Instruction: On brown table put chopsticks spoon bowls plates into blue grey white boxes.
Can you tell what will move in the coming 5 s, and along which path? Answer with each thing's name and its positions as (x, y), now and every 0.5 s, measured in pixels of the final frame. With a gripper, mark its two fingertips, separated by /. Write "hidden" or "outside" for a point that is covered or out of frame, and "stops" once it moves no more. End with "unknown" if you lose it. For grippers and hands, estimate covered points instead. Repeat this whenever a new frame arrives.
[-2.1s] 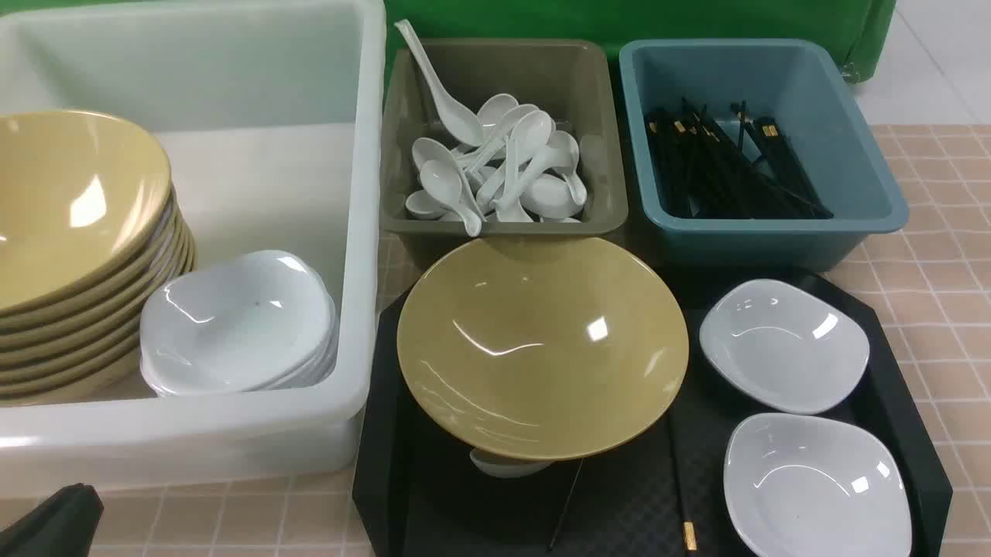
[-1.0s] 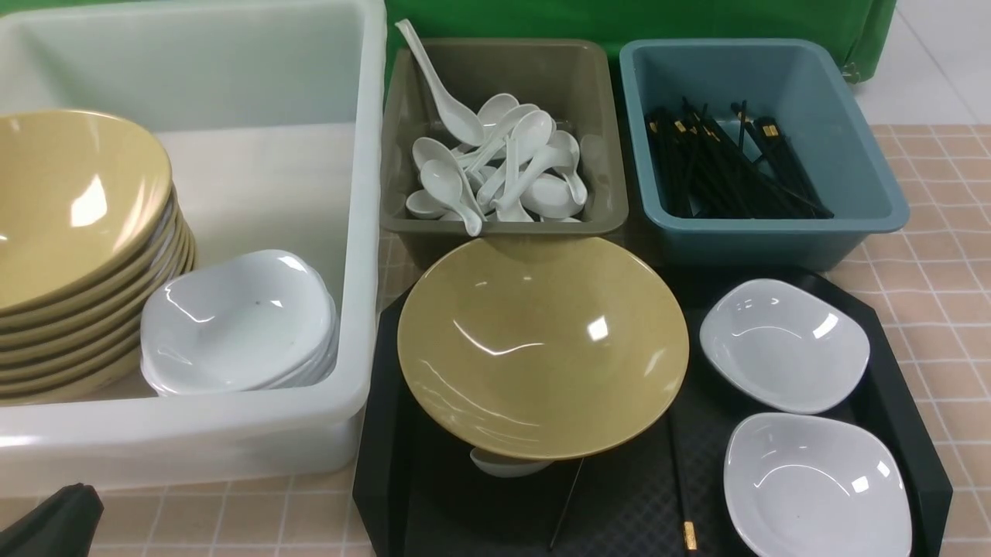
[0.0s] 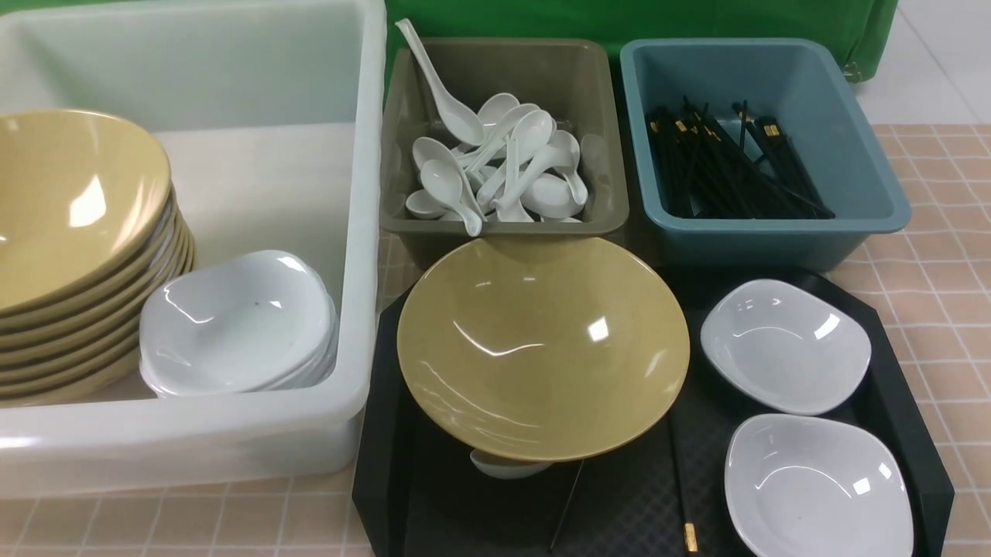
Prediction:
large tan bowl: (543, 348) (543, 348) (543, 348) (550, 357) (582, 404) (588, 413) (598, 403) (477, 152) (107, 145) (28, 185) (27, 200)
white soup spoon: (557, 449) (557, 449) (557, 449) (557, 449) hidden hidden (567, 511) stops
black chopstick with gold band: (593, 429) (593, 429) (593, 429) (593, 429) hidden hidden hidden (644, 432) stops
robot's left gripper: outside outside (536, 262)/(536, 262) (585, 409)/(585, 409) (709, 455)/(709, 455) (476, 277)/(521, 310) (492, 322)/(504, 331) (411, 43)/(413, 44) outside outside outside
robot's right gripper: outside outside outside (973, 424)/(978, 422) (973, 423)/(978, 421) (973, 423)/(978, 421) (972, 423)/(978, 421) (972, 424)/(978, 422) (952, 430)/(958, 427) (947, 439)/(954, 436) (942, 468)/(949, 465)

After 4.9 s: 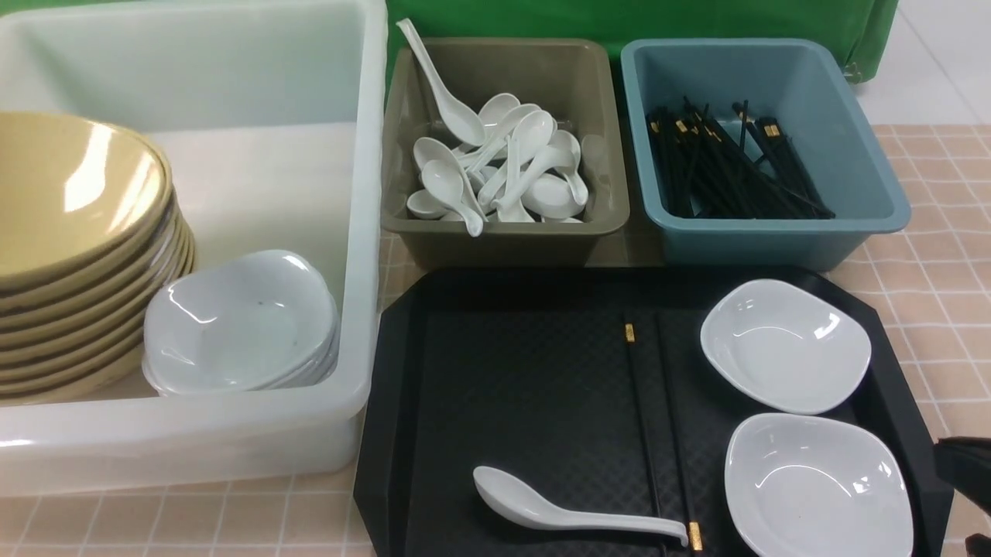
small white dish: (818, 487) (818, 487) (818, 487) (813, 490) (803, 494) (787, 500) (587, 241) (306, 257) (236, 303) (231, 317) (231, 317)
small white dish: (785, 345) (785, 345) (785, 345) (785, 345) (785, 345) (785, 345) (785, 345) (785, 345) (785, 345) (784, 347) (774, 366)
robot's left gripper: outside outside (96, 227)/(98, 227) (18, 444)/(20, 445) outside outside outside stops
robot's right gripper: (944, 459)/(950, 457) (941, 466)/(948, 463) (840, 520)/(846, 518) (736, 498)/(742, 496) (839, 481)/(890, 461) (831, 477)/(859, 466) (736, 208)/(744, 205) (313, 205)/(321, 201) (401, 185)/(430, 163) (740, 277)/(743, 275) (674, 396)/(679, 394)

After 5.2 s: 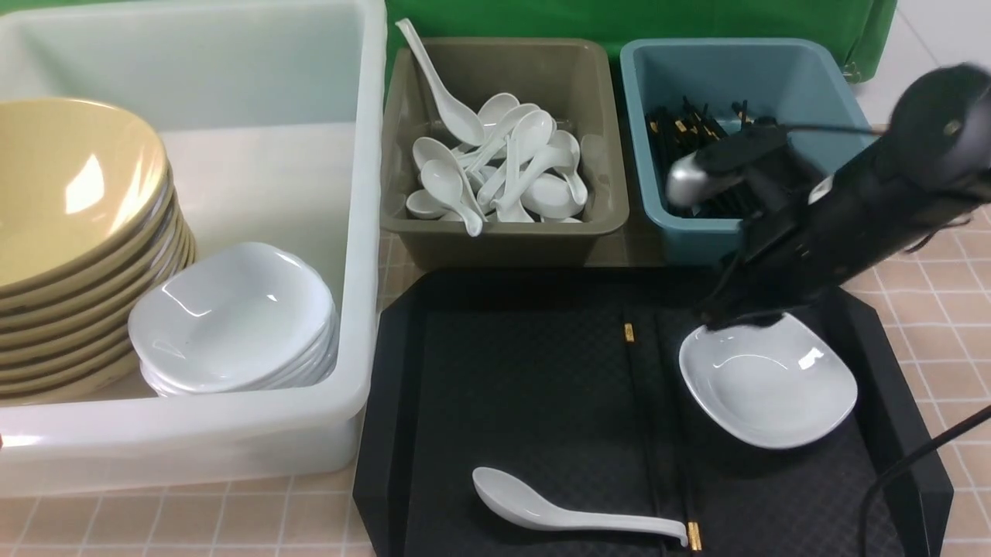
small white dish: (768, 378) (760, 363) (536, 257) (268, 213) (231, 313) stops
white soup spoon: (567, 511) (567, 511) (567, 511) (567, 511) (567, 511) (567, 511) (548, 492) (517, 192) (516, 132) (522, 150) (525, 158)
robot's right gripper: (701, 325)/(714, 317) (788, 359)/(824, 352) (709, 134)/(716, 133) (291, 199)/(302, 192) (474, 277)/(506, 225) (549, 544)/(575, 491) (521, 526)/(529, 507) (450, 107)/(465, 91) (625, 185)/(679, 158) (632, 420)/(673, 400) (665, 427)/(675, 422)

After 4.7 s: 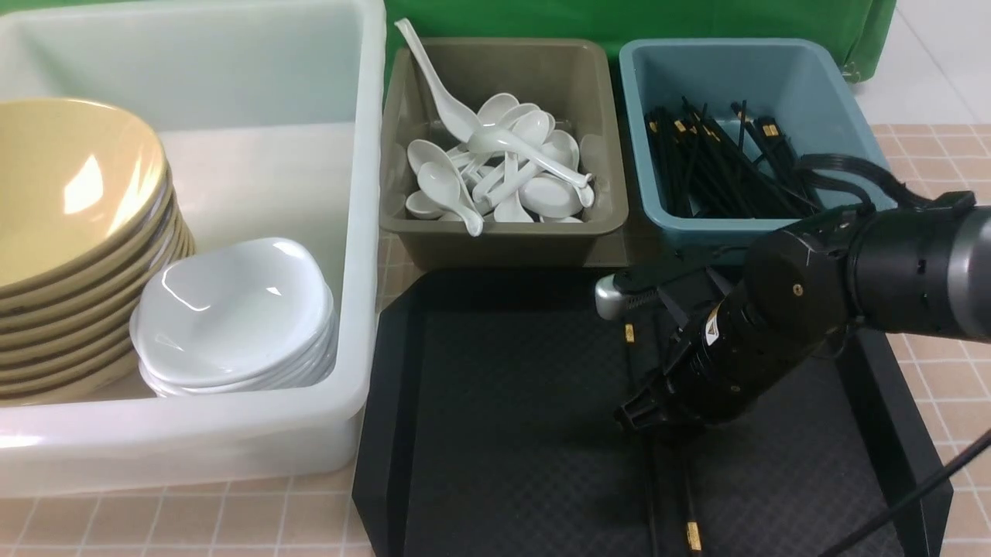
black chopstick with gold band: (675, 438) (705, 439) (720, 102) (698, 142) (691, 155) (691, 155) (691, 155) (691, 155) (691, 157) stops
black chopstick with gold band: (644, 432) (627, 438) (627, 438) (627, 438) (644, 435) (666, 429) (675, 418) (684, 407) (696, 355) (713, 240) (727, 173)
robot's right gripper: (653, 431)/(682, 418) (683, 423)/(689, 420) (698, 11)/(707, 7) (714, 213)/(754, 201) (606, 425)/(637, 405) (648, 295)/(651, 292) (701, 339)/(716, 329) (650, 372)/(667, 361) (624, 151)/(630, 144) (728, 22)/(764, 10) outside

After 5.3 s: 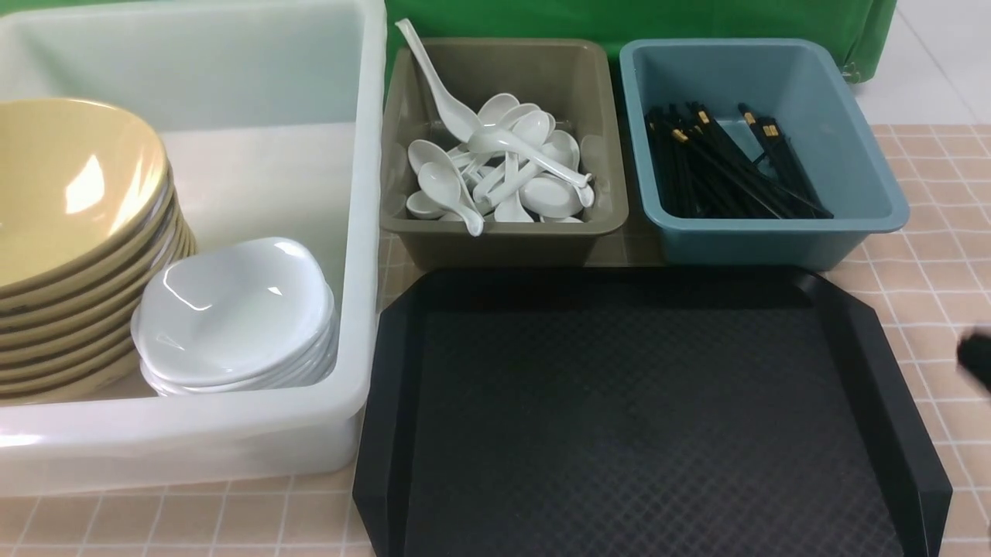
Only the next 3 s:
robot's left gripper: outside outside outside outside outside (65, 506)/(67, 506) (65, 501)/(67, 500)
robot's right gripper: (967, 348)/(972, 345) (938, 515)/(943, 513) outside stops

